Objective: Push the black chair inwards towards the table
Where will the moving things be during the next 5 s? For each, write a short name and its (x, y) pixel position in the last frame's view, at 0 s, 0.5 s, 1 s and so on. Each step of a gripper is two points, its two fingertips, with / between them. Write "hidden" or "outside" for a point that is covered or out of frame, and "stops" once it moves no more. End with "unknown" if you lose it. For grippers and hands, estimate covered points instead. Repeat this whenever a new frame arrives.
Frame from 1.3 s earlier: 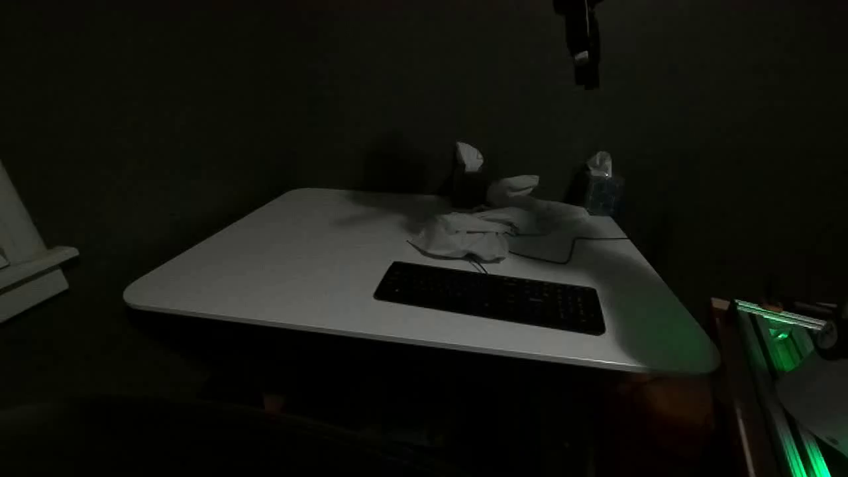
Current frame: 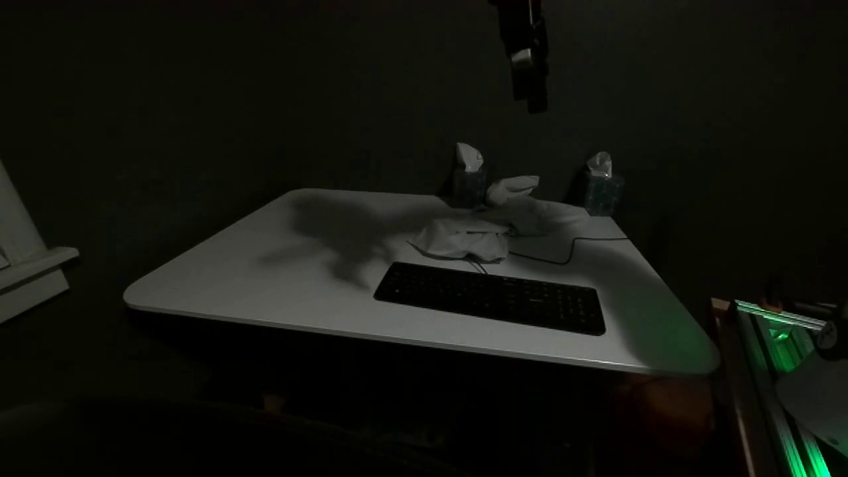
black chair: (186, 444) (186, 444) (186, 444) (186, 444) (186, 444) (186, 444) (186, 444) (186, 444) (192, 440) (218, 426) (244, 412)
gripper: (538, 112)/(528, 102) (496, 135)/(475, 137) (496, 133)/(474, 134) (445, 148)/(419, 154) (344, 221)/(270, 258) (238, 306)/(81, 399) (205, 357)/outside (228, 365)/outside (206, 358)/outside (205, 356)/outside (231, 309)/(140, 432)

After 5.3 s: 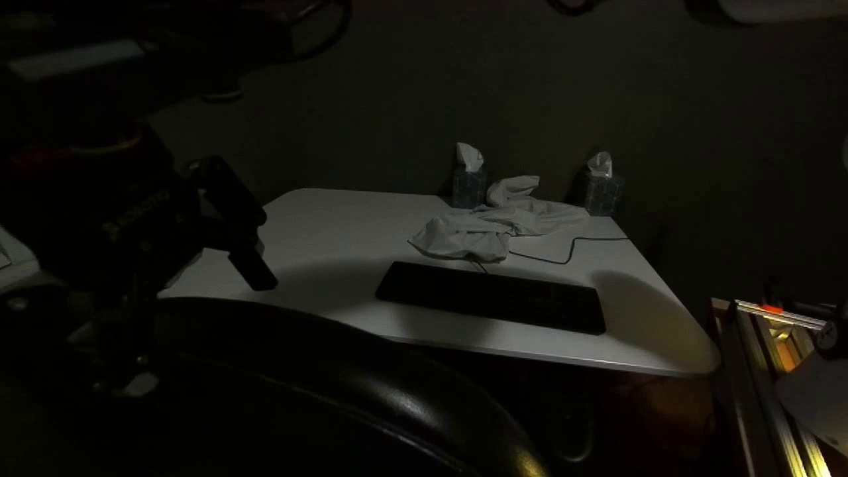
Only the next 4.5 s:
black chair: (258, 404) (319, 389) (380, 374) (437, 360) (437, 354) stops
gripper: (264, 286)/(193, 385) (338, 273)/(302, 358) (410, 241)/(407, 314) (452, 213)/(451, 274) (449, 209)/(438, 263) (441, 180)/(424, 228) (427, 73)/(398, 92) (445, 3)/outside outside outside

